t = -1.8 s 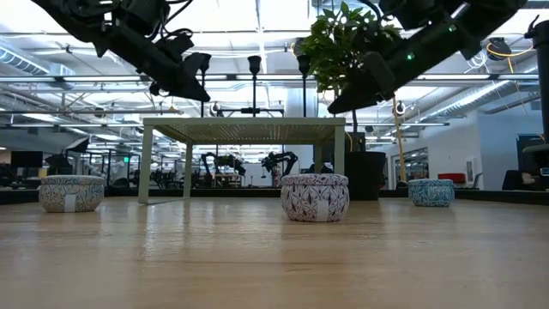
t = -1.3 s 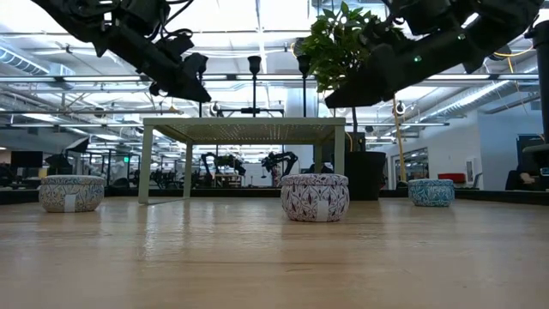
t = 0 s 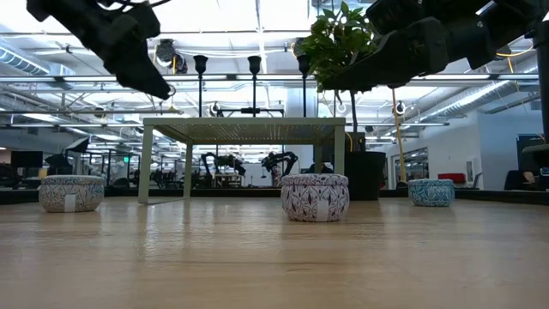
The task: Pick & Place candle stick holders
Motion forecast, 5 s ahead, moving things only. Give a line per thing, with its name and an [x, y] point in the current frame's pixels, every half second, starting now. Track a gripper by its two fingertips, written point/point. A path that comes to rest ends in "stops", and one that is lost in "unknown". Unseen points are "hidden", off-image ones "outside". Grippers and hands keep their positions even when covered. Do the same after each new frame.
beige patterned candle tin: [72, 193] [72, 193] [72, 193] [77, 191] [90, 185] [102, 179] [158, 126] [208, 82] [224, 81] [213, 106] [209, 110]
robot's left gripper: [168, 97]/[167, 92] [140, 77]/[132, 65] [102, 148]/[90, 138] [86, 180]/[66, 176] [90, 196]/[74, 199] [114, 187]/[102, 179] [170, 144]/[162, 131] [217, 85]/[216, 75] [229, 88]/[234, 83] [212, 114]/[220, 112] [204, 121]/[212, 120]

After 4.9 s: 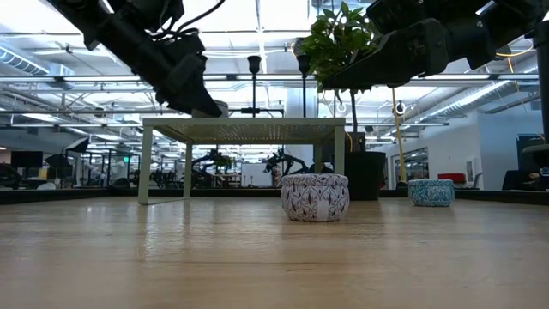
robot's left gripper: [207, 119]/[215, 118] [196, 114]/[203, 113] [188, 84]/[194, 79] [189, 67]/[191, 61] stops
robot's right gripper: [334, 78]/[323, 82] [334, 72]/[323, 78] [333, 64]/[313, 75] [333, 121]/[307, 131] [315, 166]/[296, 175] [316, 178]/[296, 187] [308, 150]/[288, 163] [309, 138]/[286, 154] [327, 98]/[288, 122] [325, 143]/[286, 156] [321, 174]/[289, 174]

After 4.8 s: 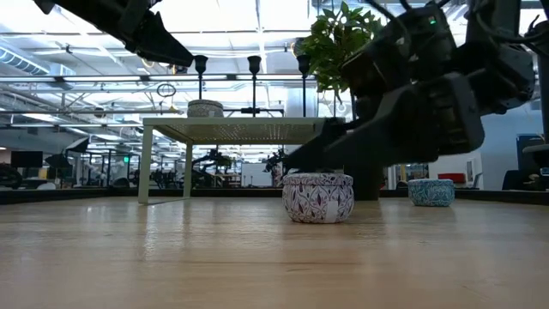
purple and white patterned candle tin: [318, 198] [314, 197] [312, 198] [309, 186] [304, 155] [300, 124] [294, 104] [287, 92] [272, 103] [261, 109] [261, 110]
robot's right gripper: [321, 165]/[287, 168] [326, 200]/[294, 196] [317, 199]/[289, 196] [304, 210]/[275, 211] [299, 208]/[274, 209] [288, 152]/[267, 164] [279, 75]/[285, 79] [274, 85]/[286, 90] [253, 114]/[269, 115] [243, 116]/[259, 118] [243, 91]/[260, 95]

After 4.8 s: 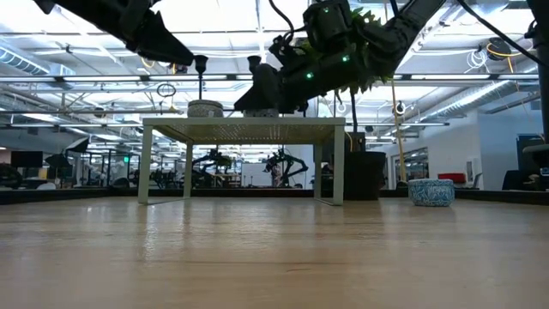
blue patterned candle tin: [431, 192] [431, 192] [431, 192] [431, 192] [431, 192] [431, 192] [431, 192] [432, 192] [432, 192] [417, 179] [380, 145]
robot's left gripper: [191, 62]/[192, 59] [191, 64]/[191, 60] [190, 64]/[191, 60] [192, 61]/[193, 56] [192, 60]/[194, 55] [193, 60]/[194, 55] [192, 60]/[194, 55] [195, 55]/[197, 49] stops
robot's right gripper: [241, 108]/[258, 111] [256, 69]/[270, 76] [342, 78]/[345, 89] [400, 94]/[397, 101] [410, 139]/[408, 135] [413, 166]/[417, 164] [419, 176]/[424, 174] [417, 189]/[424, 184] [413, 195]/[423, 190] [407, 187]/[418, 185] [378, 100]/[389, 110]

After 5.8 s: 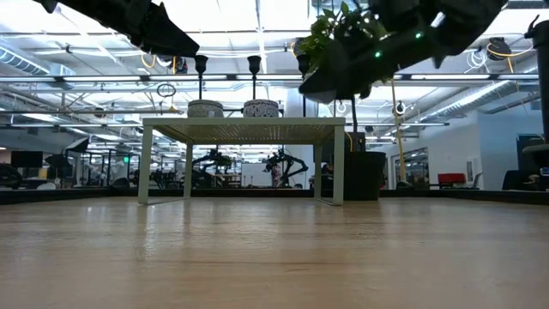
blue patterned candle tin: [321, 90] [311, 110] stops
robot's left gripper: [195, 54]/[197, 50] [195, 54]/[197, 50] [195, 54]/[197, 50] [195, 53]/[197, 49] [177, 29]/[178, 27] [137, 20]/[137, 20] [131, 40]/[131, 40] [137, 60]/[137, 59] [143, 76]/[143, 76] [143, 83]/[142, 83] [142, 87]/[142, 86]
robot's right gripper: [302, 91]/[315, 96] [295, 115]/[308, 119] [291, 107]/[305, 111] [301, 61]/[314, 69] [326, 47]/[330, 49] [350, 34]/[350, 34] [380, 47]/[380, 47] [405, 60]/[405, 60] [412, 72]/[412, 72] [414, 77]/[414, 77] [416, 97]/[416, 97]

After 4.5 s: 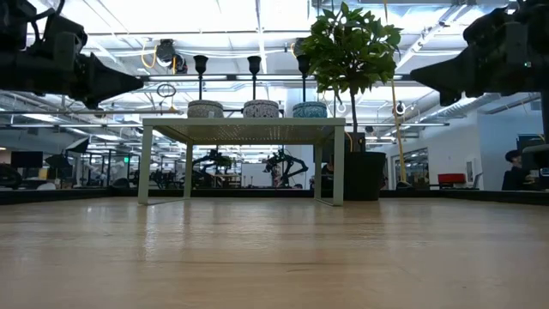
robot's right gripper: [414, 77]/[414, 77] [416, 97]/[416, 97] [419, 112]/[419, 112] stops

